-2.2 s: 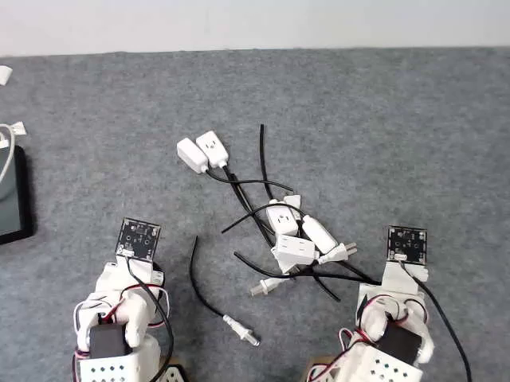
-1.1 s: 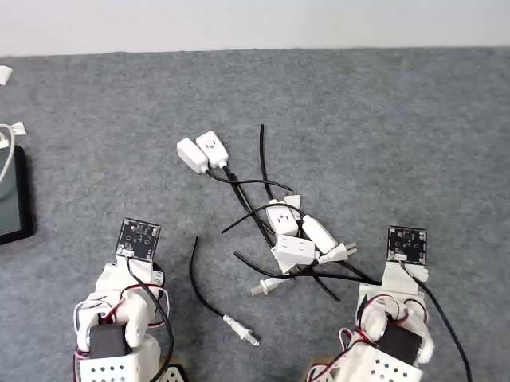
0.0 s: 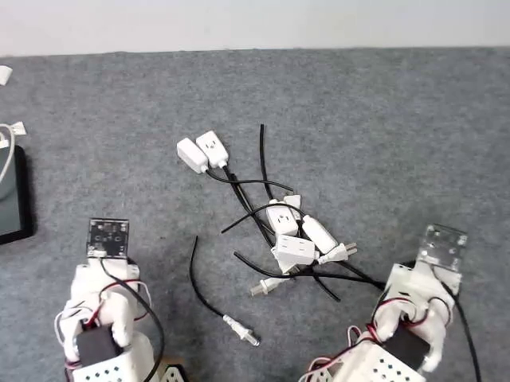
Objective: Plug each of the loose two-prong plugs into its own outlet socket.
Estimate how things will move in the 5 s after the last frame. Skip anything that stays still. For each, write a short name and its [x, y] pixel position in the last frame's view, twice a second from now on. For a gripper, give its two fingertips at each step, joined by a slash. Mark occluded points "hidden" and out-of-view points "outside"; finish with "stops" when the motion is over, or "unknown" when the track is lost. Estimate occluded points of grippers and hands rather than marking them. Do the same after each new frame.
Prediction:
white multi-outlet socket with black cord: [193, 156] [193, 156] [193, 156] [193, 156] [190, 155] [184, 153] [189, 158] [209, 182] [205, 207] [201, 231] [208, 236]
left gripper: [118, 263]/[126, 263] [94, 239]/[103, 237] [124, 200]/[137, 195] [166, 169]/[186, 158] [176, 161]/[200, 145] [173, 158]/[195, 143] [177, 159]/[196, 147] [198, 177]/[217, 172] [194, 200]/[214, 197] [191, 223]/[210, 221] [197, 229]/[225, 223]
right gripper: [408, 265]/[416, 267] [400, 246]/[409, 249] [386, 245]/[395, 246] [382, 251]/[390, 251] [378, 251]/[386, 251] [371, 251]/[379, 251] stops

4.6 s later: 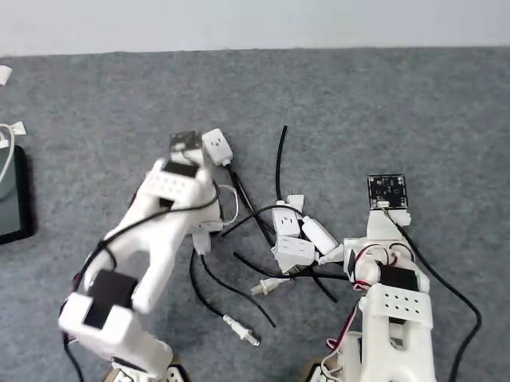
white multi-outlet socket with black cord: [200, 236] [210, 236] [209, 236] [209, 236] [193, 243] [184, 246] [189, 249] [189, 249] [184, 244] [181, 240] [182, 235]
left gripper: [190, 228]/[210, 226] [198, 229]/[229, 223] [190, 226]/[218, 223] [215, 239]/[226, 239] [199, 232]/[209, 231] [183, 231]/[193, 229] [171, 237]/[185, 235] [177, 240]/[228, 215] [174, 237]/[224, 210] [173, 233]/[226, 214] [171, 229]/[223, 212]

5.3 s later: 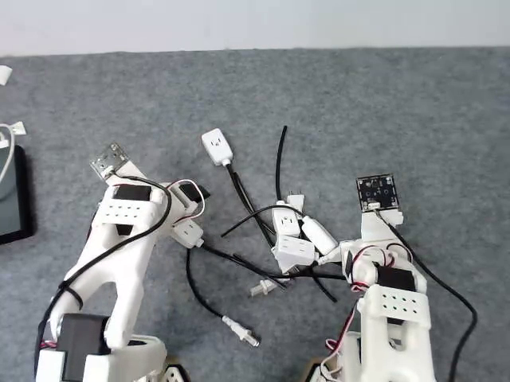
white multi-outlet socket with black cord: [185, 232] [188, 232] [192, 232] [194, 231] [195, 231] [186, 246] [177, 262] [167, 277] stops
white two-prong plug with black cord: [239, 328] [239, 328] [239, 328] [239, 328] [239, 328] [237, 328] [236, 328] [234, 328] [234, 328] [240, 318] [255, 293]
left gripper: [166, 228]/[210, 194] [172, 229]/[206, 204] [177, 231]/[202, 214] [181, 231]/[202, 218] [183, 231]/[202, 220] [174, 245]/[194, 236] [165, 258]/[185, 252] [155, 272]/[177, 267] stops
right gripper: [368, 251]/[376, 251] [368, 251]/[376, 251] [368, 251]/[376, 251] [368, 251]/[376, 251] [368, 251]/[376, 251] [325, 280]/[331, 273] [281, 308]/[287, 294] [237, 337]/[242, 316] [228, 329]/[237, 313] [233, 316]/[242, 305] [248, 294]/[255, 286]

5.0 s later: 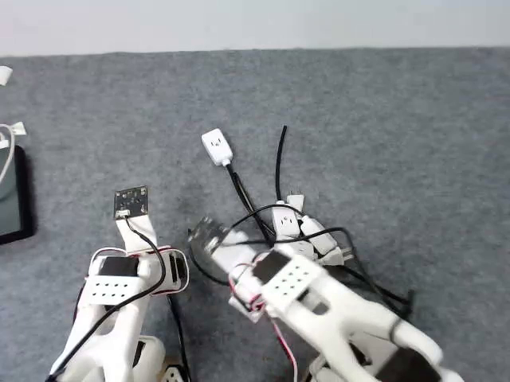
white multi-outlet socket with black cord: [166, 275] [190, 279] [211, 275] [210, 267] stops
white two-prong plug with black cord: [255, 293] hidden [303, 255] [291, 259] [272, 276] [272, 276] [275, 276] [256, 289] [242, 296] stops
white two-prong plug with black cord: [333, 258] [333, 258] [333, 258] [334, 258] [338, 259] [338, 259] [338, 259] [340, 262] stops
left gripper: [154, 271]/[175, 266] [179, 272]/[201, 271] [200, 268]/[224, 267] [196, 261]/[234, 259] [184, 260]/[245, 252] [164, 262]/[226, 247] [156, 261]/[216, 239] stops
right gripper: [248, 294]/[255, 286] [292, 260]/[301, 255] [299, 256]/[308, 251] [286, 262]/[295, 256] [267, 279]/[275, 271] [266, 279]/[274, 271] [273, 279]/[281, 271] [257, 286]/[269, 275] [257, 281]/[270, 270] [272, 271]/[282, 263] [264, 282]/[272, 275]

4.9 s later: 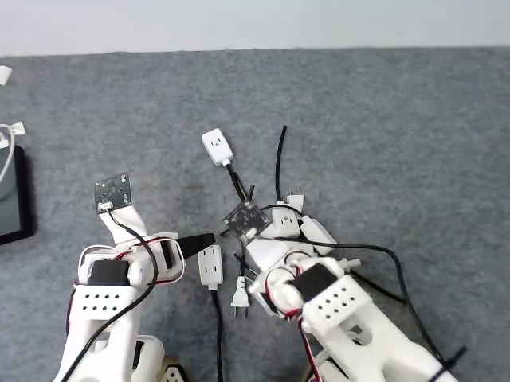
white two-prong plug with black cord: [241, 294] [241, 294] [242, 293] [242, 293] [242, 293] [243, 293] [243, 294] [243, 285] [235, 268] [229, 260] [227, 259]
white outlet socket with black cord: [285, 220] [285, 220] [291, 207] [293, 204] stops
white outlet socket with black cord: [319, 234] [319, 234] [334, 221] [337, 210] [339, 204] stops
white multi-outlet socket with black cord: [296, 250] [296, 250] hidden hidden [328, 211] stops
white two-prong plug with black cord: [341, 265] [343, 266] [370, 259] [375, 258] stops
left gripper: [155, 260]/[215, 238] [155, 260]/[215, 238] [156, 262]/[215, 240] [151, 261]/[210, 238] [148, 261]/[207, 237] [147, 261]/[207, 240] [147, 261]/[207, 242] [145, 260]/[196, 246] [142, 258]/[169, 252] [143, 254]/[159, 253] [152, 252]/[164, 254]
right gripper: [266, 282]/[274, 275] [255, 285]/[263, 278] [296, 245]/[305, 240] [296, 241]/[311, 236] [287, 245]/[305, 239] [265, 262]/[283, 254] [242, 279]/[261, 269] [234, 275]/[245, 268] [228, 265]/[237, 257] [224, 261]/[233, 253] [222, 260]/[231, 252]

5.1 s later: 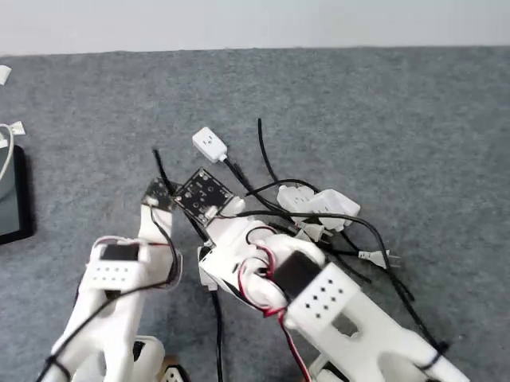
white two-prong plug with black cord: [226, 259] [221, 258] [214, 255] [212, 249] [216, 250] [219, 252] [235, 251] [276, 254] [280, 264] stops
left gripper: [155, 251]/[166, 255] [161, 265]/[171, 269] [156, 265]/[165, 269] [134, 262]/[144, 265] [133, 261]/[144, 263] [133, 259]/[143, 261] [133, 256]/[143, 258] [135, 250]/[146, 252] stops
right gripper: [222, 260]/[230, 252] [216, 258]/[225, 250] [207, 249]/[217, 242] [203, 238]/[216, 233] [208, 242]/[220, 236] [213, 245]/[224, 239] [229, 246]/[240, 240] [269, 244]/[280, 239] [271, 251]/[284, 246] [268, 250]/[285, 244] [266, 248]/[284, 241]

